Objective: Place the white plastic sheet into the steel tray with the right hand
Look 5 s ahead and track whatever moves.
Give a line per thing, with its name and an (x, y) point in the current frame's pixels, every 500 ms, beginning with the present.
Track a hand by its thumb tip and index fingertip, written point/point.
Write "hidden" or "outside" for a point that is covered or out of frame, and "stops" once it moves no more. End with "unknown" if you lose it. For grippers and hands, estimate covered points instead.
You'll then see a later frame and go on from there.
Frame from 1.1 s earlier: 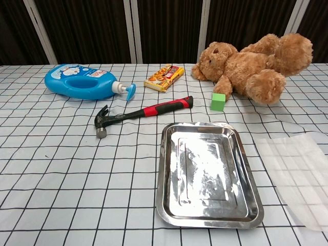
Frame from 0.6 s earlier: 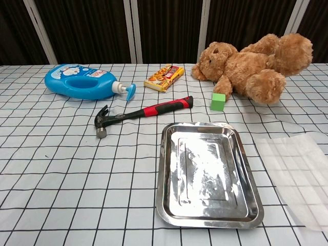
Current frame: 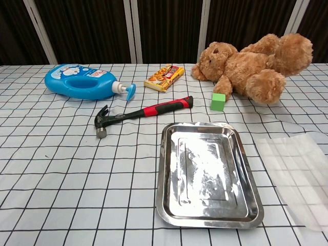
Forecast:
white plastic sheet: (303, 178) (303, 178) (303, 178) (302, 178) (300, 177) (291, 168) (286, 164) (277, 149) (242, 118) (213, 136) (215, 159)
right robot hand: outside (327, 218)/(316, 177) outside outside (327, 213)/(327, 202) (327, 200)/(327, 189) (327, 191)/(325, 179) (314, 145)/(310, 142) (256, 79)/(251, 74) (235, 114)/(230, 109) (251, 160)/(247, 157)

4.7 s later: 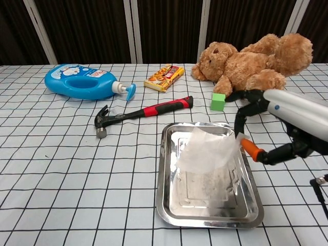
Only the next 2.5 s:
white plastic sheet: (209, 151) (218, 163) (214, 169) (210, 172) stops
right robot hand: (242, 141)/(238, 137) (257, 172)/(253, 170) (248, 180)/(244, 177) (241, 185)/(237, 182) (242, 184)/(225, 166) (266, 168)/(235, 126)

